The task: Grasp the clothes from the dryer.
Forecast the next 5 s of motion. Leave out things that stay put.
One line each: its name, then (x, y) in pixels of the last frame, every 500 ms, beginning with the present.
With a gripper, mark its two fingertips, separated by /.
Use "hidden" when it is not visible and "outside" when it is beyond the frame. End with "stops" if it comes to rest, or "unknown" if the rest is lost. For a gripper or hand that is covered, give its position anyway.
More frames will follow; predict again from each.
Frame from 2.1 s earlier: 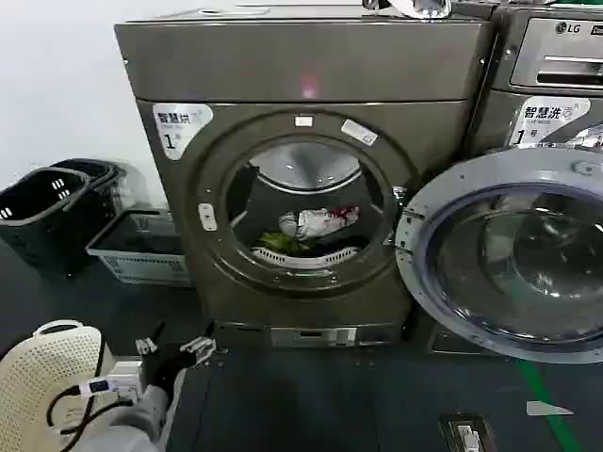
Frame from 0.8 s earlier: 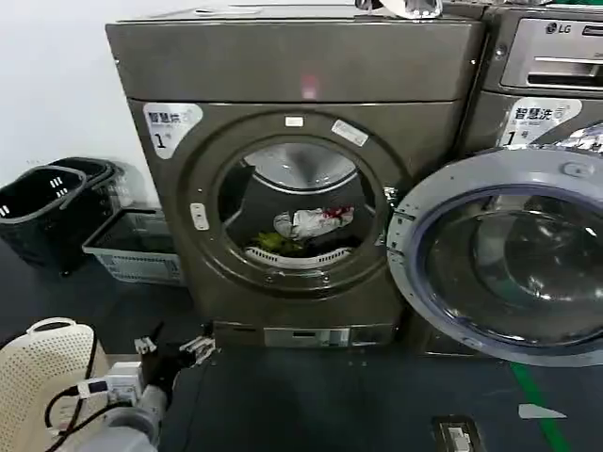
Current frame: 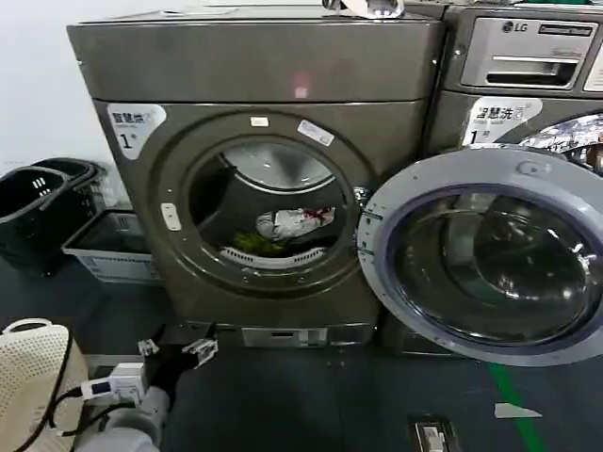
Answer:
yellow-green cloth: (257, 246) (246, 245) (242, 245) (244, 246) (241, 252) (238, 260) (234, 269) (230, 278) (225, 287) (222, 297) (221, 308)
black two-finger gripper: (166, 324)/(214, 323) (167, 325)/(215, 324) (171, 323)/(219, 324) (174, 323)/(222, 323) (175, 324)/(223, 324) (176, 324)/(225, 325) (178, 325)/(226, 326) (180, 325)/(228, 325) stops

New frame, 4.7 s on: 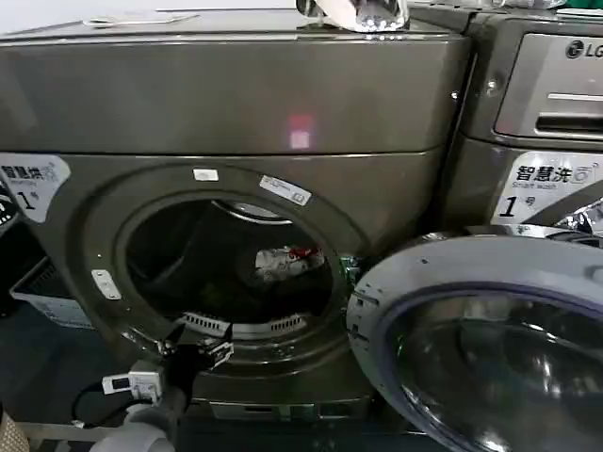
yellow-green cloth: (221, 300) (221, 313) (220, 327) (220, 338) stops
black two-finger gripper: (184, 324)/(231, 325) (184, 325)/(231, 326) (185, 326)/(232, 327) (186, 326)/(233, 327) (189, 303)/(235, 310) (193, 304)/(228, 318) (196, 305)/(224, 326) (203, 310)/(226, 332) (207, 316)/(225, 339) (209, 324)/(220, 344) (208, 330)/(215, 343)

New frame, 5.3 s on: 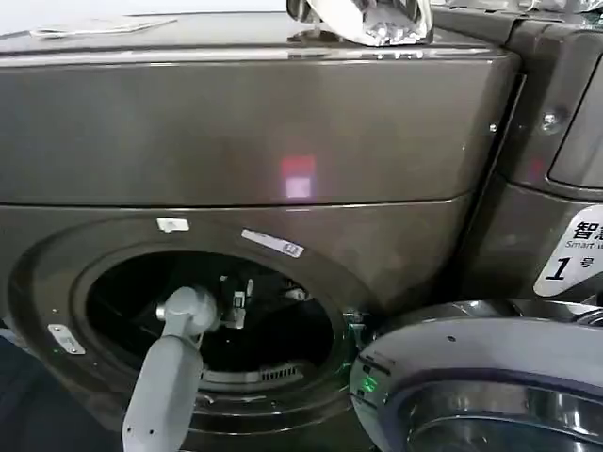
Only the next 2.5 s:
yellow-green cloth: (216, 336) (216, 332) (235, 311) (244, 297) (247, 289) (248, 288)
black two-finger gripper: (208, 332)/(212, 339) (206, 328)/(210, 332) (220, 303)/(224, 307) (228, 279)/(232, 281) (231, 257)/(235, 258) (231, 257)/(234, 258)

